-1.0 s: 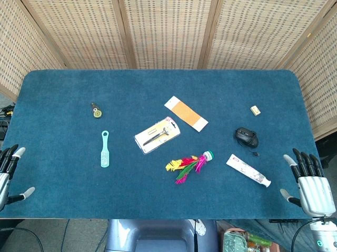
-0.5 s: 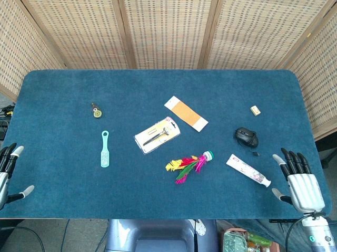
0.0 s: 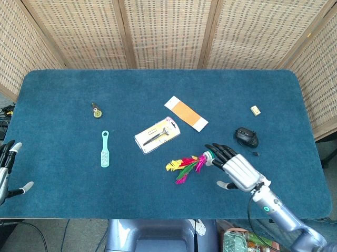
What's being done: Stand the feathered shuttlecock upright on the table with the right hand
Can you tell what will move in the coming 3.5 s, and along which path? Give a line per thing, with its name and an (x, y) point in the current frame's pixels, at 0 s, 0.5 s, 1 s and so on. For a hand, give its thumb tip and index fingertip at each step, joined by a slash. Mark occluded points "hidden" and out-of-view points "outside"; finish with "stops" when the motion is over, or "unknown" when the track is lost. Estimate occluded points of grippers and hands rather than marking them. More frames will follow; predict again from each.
colorful feathered shuttlecock: (190, 165) (190, 165) (189, 165) (189, 164) (188, 163) (173, 155) (173, 153) (174, 152)
right robot hand: (217, 183)/(205, 153) (196, 182)/(183, 166) (189, 175)/(179, 164) (185, 172)/(177, 163) (183, 169)/(176, 161) (176, 152)/(175, 149) (187, 156)/(184, 133) (215, 159)/(214, 127)

